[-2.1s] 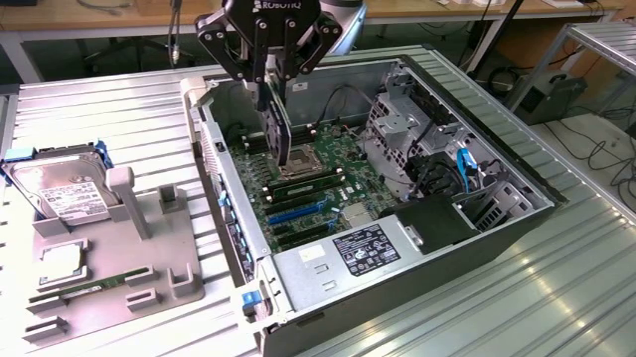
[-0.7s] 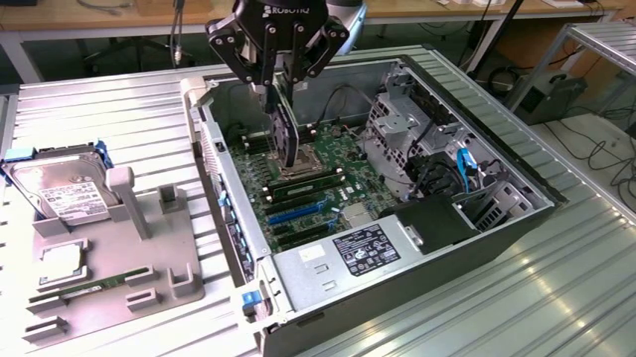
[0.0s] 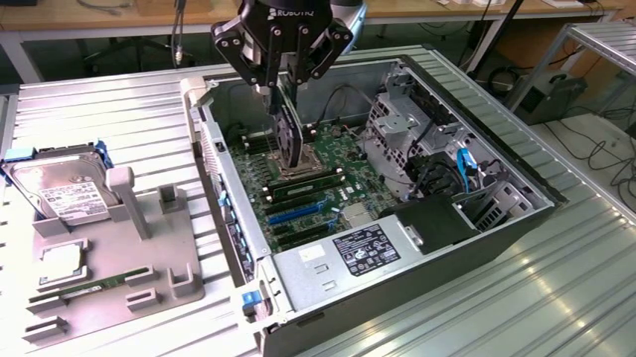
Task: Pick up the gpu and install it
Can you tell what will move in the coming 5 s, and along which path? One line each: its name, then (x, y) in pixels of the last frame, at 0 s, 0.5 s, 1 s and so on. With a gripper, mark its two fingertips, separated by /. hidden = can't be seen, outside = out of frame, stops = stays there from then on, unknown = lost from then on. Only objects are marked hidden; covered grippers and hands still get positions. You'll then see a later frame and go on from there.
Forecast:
graphics card: (285, 122) (288, 123) (292, 123) (296, 123) (300, 123) (304, 123) (307, 123) (311, 123) (314, 123) (317, 123) (320, 124)
gripper: (288, 105)/(274, 107) (292, 106)/(278, 108) (295, 107)/(282, 109) (299, 107)/(285, 109) (303, 108)/(289, 109) (306, 108)/(293, 110) (310, 108)/(297, 110) (313, 109)/(300, 110) (316, 109)/(303, 111) (319, 109)/(306, 111) (322, 110)/(309, 111)

